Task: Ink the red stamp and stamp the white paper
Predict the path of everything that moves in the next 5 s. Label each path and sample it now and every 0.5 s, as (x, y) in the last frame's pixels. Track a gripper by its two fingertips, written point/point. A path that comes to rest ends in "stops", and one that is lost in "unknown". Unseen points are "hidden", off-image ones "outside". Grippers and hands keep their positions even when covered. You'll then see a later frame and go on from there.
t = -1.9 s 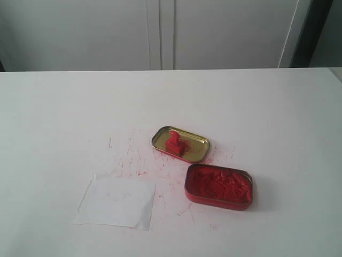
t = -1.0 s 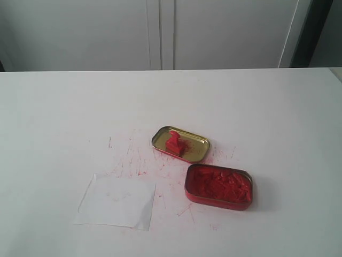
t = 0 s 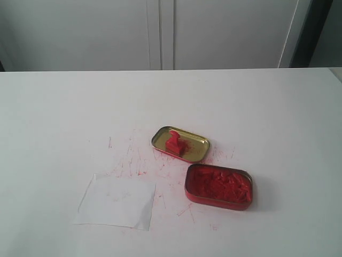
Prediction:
robot's right gripper: outside outside outside outside outside outside (278, 109)/(278, 109) (217, 108)/(217, 108) (193, 112)/(193, 112) (168, 128)/(174, 122) (165, 134)/(176, 125)

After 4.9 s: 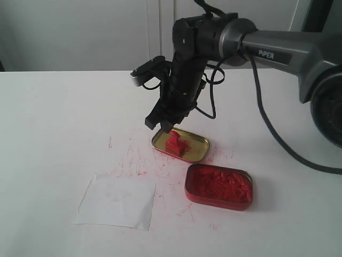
red stamp: (175, 143) (175, 143) (175, 143) (175, 143) (175, 143) (174, 137) (181, 136) (199, 158) (216, 189) stops
robot's right gripper: (164, 132)/(175, 123) (168, 143)/(178, 134) (167, 143)/(178, 134) (168, 145)/(178, 137) (171, 143)/(175, 140) (171, 139)/(175, 136) (177, 131)/(181, 128) (200, 150)/(205, 147) (216, 184)/(220, 179) (219, 178)/(223, 174) (218, 184)/(222, 181)

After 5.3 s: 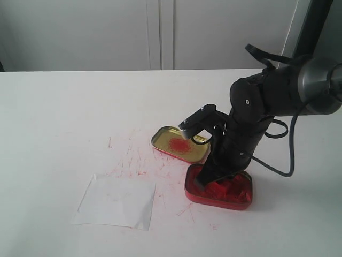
red stamp: (216, 187) (216, 188) (216, 188) (217, 184) (219, 180) (217, 180) (213, 182) (211, 183) (209, 180) (209, 176) (209, 171)
red ink tin: (219, 187) (219, 187) (219, 187) (218, 185) (218, 183) (215, 185) (212, 189) (209, 190) stops
robot's right gripper: (220, 188)/(224, 184) (219, 189)/(223, 185) (219, 189)/(223, 185) (219, 181)/(224, 178) (211, 174)/(216, 172) (213, 178)/(218, 177) (209, 182)/(214, 181) (208, 179)/(213, 178) (208, 177)/(213, 176) (210, 175)/(215, 174) (209, 174)/(214, 174)

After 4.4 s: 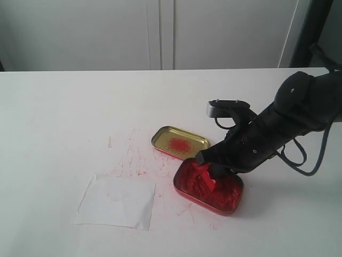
red stamp: (209, 178) (209, 173) (208, 168) (174, 158) (150, 166) (131, 180) (122, 190) (119, 195) (119, 197) (119, 199) (118, 195)
robot's right gripper: (209, 175)/(214, 174) (209, 174)/(214, 174) (209, 165)/(214, 165) (172, 155)/(178, 154) (144, 162)/(150, 159) (119, 184)/(125, 180) (114, 189)/(120, 184) (115, 197)/(121, 193) (122, 207)/(127, 202) (116, 200)/(121, 196) (117, 187)/(123, 183)

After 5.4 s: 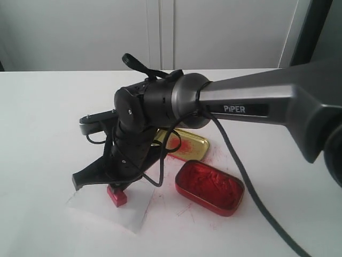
red stamp: (117, 193) (117, 185) (117, 177) (104, 137) (108, 147) (110, 154) (111, 154) (117, 155) stops
robot's right gripper: (112, 189)/(118, 187) (116, 191)/(122, 189) (114, 176)/(120, 175) (101, 133)/(106, 134) (107, 141)/(111, 144) (107, 151)/(111, 153) (105, 139)/(119, 147) (115, 132)/(130, 139) (129, 143)/(129, 143) (148, 145)/(148, 145) (172, 146)/(172, 146)

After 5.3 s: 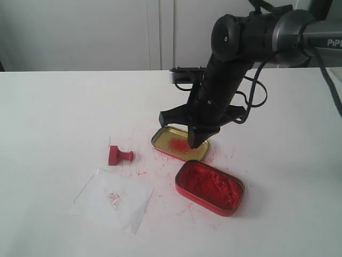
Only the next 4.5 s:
robot's right gripper: (190, 146)/(191, 146) (224, 146)/(224, 146) (273, 148)/(274, 148) (292, 149)/(292, 149) (315, 154)/(315, 154) outside outside outside outside outside

